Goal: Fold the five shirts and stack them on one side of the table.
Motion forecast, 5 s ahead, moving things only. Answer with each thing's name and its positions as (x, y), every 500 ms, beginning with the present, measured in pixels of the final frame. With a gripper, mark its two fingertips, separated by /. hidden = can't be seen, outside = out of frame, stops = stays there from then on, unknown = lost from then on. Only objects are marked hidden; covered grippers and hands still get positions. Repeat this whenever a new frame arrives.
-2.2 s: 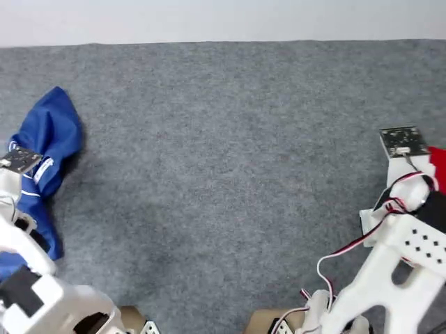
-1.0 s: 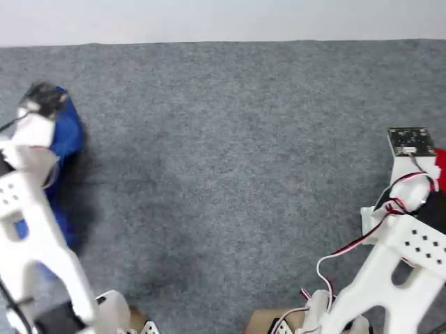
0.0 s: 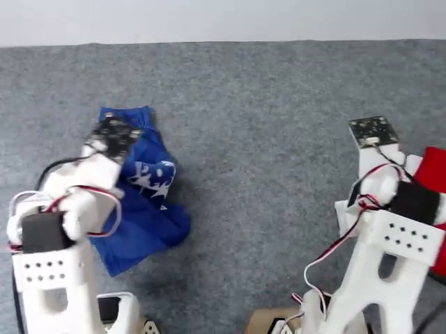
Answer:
blue printed T-shirt: (128, 200) (116, 202) (104, 204) (94, 206) (92, 205) (90, 203) (89, 196) (88, 187) (86, 181) (78, 188) (71, 195)
left gripper: (87, 182)/(111, 197) (75, 205)/(98, 221) (64, 229)/(84, 245) (59, 251)/(76, 268) (76, 265)/(91, 281) (90, 273)/(99, 282) (75, 231)/(81, 235) (42, 156)/(49, 159) (14, 105)/(22, 108) (8, 151)/(13, 157) (1, 196)/(3, 205)
right gripper: (369, 214)/(376, 212) (363, 212)/(370, 210) (358, 210)/(365, 209) (353, 209)/(360, 207) (353, 209)/(360, 207) (353, 209)/(360, 207) (349, 208)/(356, 207) (343, 208)/(350, 206) (328, 206)/(336, 203) (283, 197)/(293, 191) (238, 188)/(249, 180)

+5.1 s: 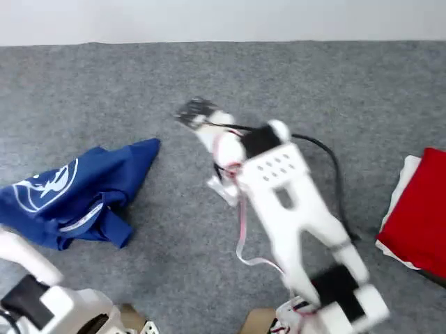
blue printed T-shirt: (70, 196) (66, 197) (73, 191) (83, 183) (92, 175) (155, 160) (186, 164) (205, 185) (207, 195) (205, 200) (205, 202)
left gripper: (0, 205)/(1, 214) outside outside outside (82, 94)/(89, 96) (185, 79)/(193, 82) (230, 94)/(238, 98) (234, 110)/(267, 133) (202, 134)/(238, 160) (157, 178)/(186, 202) (131, 217)/(150, 235)
right gripper: (229, 186)/(240, 177) (166, 169)/(179, 157) (174, 151)/(188, 139) (199, 132)/(215, 121) (225, 114)/(241, 102) (333, 90)/(354, 84) (366, 89)/(388, 85) (367, 92)/(389, 88) (368, 93)/(390, 88) (365, 112)/(386, 107) (357, 142)/(379, 135)

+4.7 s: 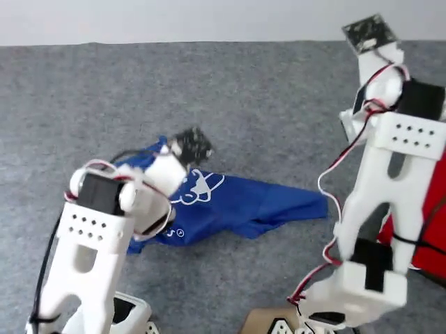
blue printed T-shirt: (205, 201) (205, 202) (206, 195) (202, 193) (199, 192) (197, 193) (197, 192) (195, 191) (192, 188) stops
left gripper: (137, 207)/(162, 230) (127, 224)/(143, 239) (140, 194)/(146, 198) (126, 187)/(136, 194) (111, 180)/(127, 190) (116, 205)/(137, 218) (127, 204)/(139, 211) (130, 186)/(135, 190) (111, 165)/(117, 168) (110, 167)/(116, 170) (109, 169)/(115, 172)
right gripper: (360, 132)/(382, 125) (355, 149)/(377, 142) (355, 150)/(377, 143) (354, 156)/(376, 149) (353, 161)/(374, 154) (353, 161)/(375, 154) (353, 161)/(375, 154) (353, 161)/(375, 154) (286, 200)/(304, 191) (274, 210)/(287, 203) (261, 220)/(271, 215)

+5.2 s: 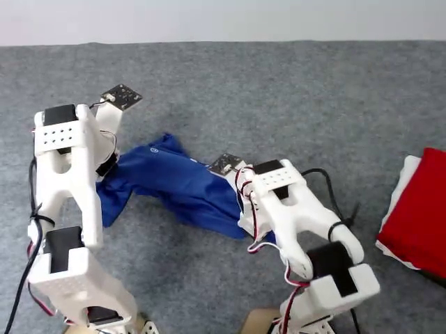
blue printed T-shirt: (190, 188) (190, 181) (197, 165) (217, 150) (247, 165) (253, 192) (242, 193) (234, 180) (225, 166) (217, 169) (219, 172)
left gripper: (109, 170)/(114, 173) (101, 154)/(107, 157) (93, 134)/(101, 137) (65, 106)/(75, 110) (36, 111)/(47, 117) (24, 147)/(35, 153) (39, 147)/(49, 152) (69, 120)/(78, 124) (99, 93)/(107, 97) (124, 85)/(130, 88) (135, 117)/(140, 120)
right gripper: (256, 224)/(264, 220) (283, 183)/(290, 180) (322, 124)/(329, 121) (386, 78)/(394, 73) (425, 96)/(436, 91) (428, 129)/(441, 126) (403, 125)/(419, 114) (363, 102)/(383, 78) (323, 79)/(347, 42) (310, 75)/(330, 33) (290, 103)/(311, 80)

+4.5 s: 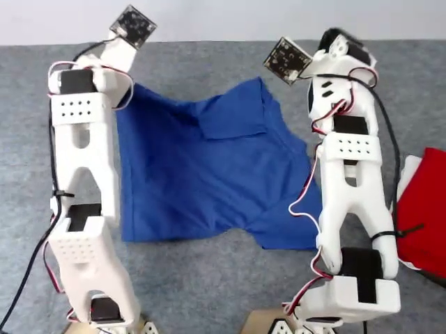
blue printed T-shirt: (217, 169) (219, 172) (220, 174) (220, 174) (220, 174) (220, 173) (223, 179) (226, 184) (228, 188) (229, 192) (227, 196)
left gripper: (124, 85)/(130, 88) (135, 117)/(140, 120) (144, 144)/(149, 147) (146, 148)/(151, 151) (146, 148)/(151, 152) (144, 145)/(148, 148) (137, 167)/(142, 170) (131, 188)/(136, 192) (125, 206)/(131, 210) (126, 218)/(131, 222) (126, 222)/(133, 226)
right gripper: (310, 75)/(330, 33) (290, 103)/(311, 80) (271, 127)/(291, 118) (257, 132)/(273, 125) (259, 130)/(267, 127) (261, 118)/(266, 115) (282, 122)/(287, 120) (302, 127)/(308, 124) (319, 147)/(325, 144) (325, 193)/(330, 190) (326, 206)/(338, 199)

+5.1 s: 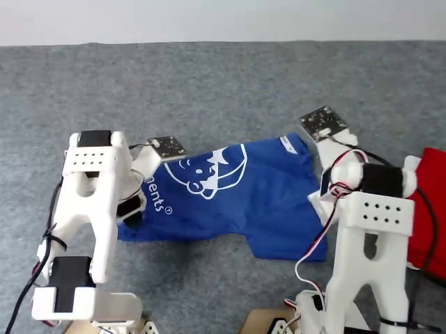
left gripper: (126, 223)/(133, 227) (114, 200)/(127, 207) (98, 184)/(116, 193) (100, 186)/(118, 193) (99, 193)/(114, 198) (90, 191)/(104, 195) (88, 178)/(104, 183) (98, 174)/(114, 178) (111, 171)/(128, 175) (100, 181)/(116, 183) (88, 171)/(104, 174)
right gripper: (326, 207)/(340, 199) (316, 177)/(331, 168) (300, 151)/(317, 142) (275, 142)/(291, 134) (288, 141)/(302, 133) (298, 129)/(313, 122) (291, 127)/(306, 118) (278, 142)/(292, 134) (280, 148)/(295, 139) (291, 142)/(306, 134) (294, 137)/(308, 129)

